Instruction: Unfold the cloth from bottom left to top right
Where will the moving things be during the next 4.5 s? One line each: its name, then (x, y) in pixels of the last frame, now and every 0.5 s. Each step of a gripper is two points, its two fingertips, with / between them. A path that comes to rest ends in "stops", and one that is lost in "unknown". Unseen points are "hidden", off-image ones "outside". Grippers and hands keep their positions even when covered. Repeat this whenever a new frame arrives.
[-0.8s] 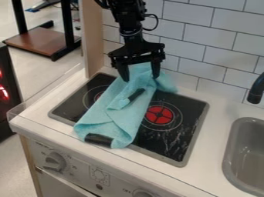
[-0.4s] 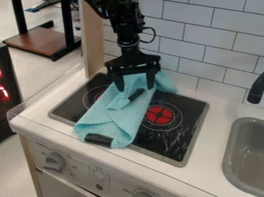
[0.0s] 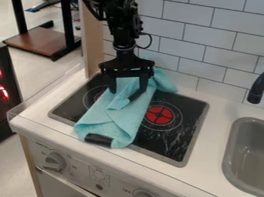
light blue cloth: (123, 106) (123, 106) (122, 106) (122, 106) (124, 107) (126, 108) (129, 109) (132, 109) stops
black robot gripper: (113, 93)/(143, 91) (114, 102)/(140, 103) (121, 103)/(137, 104) (128, 104)/(137, 104) (144, 106)/(152, 105) (161, 107)/(168, 107) (174, 117)/(181, 116) (183, 124)/(194, 124) (180, 117)/(204, 117) (177, 111)/(211, 111)

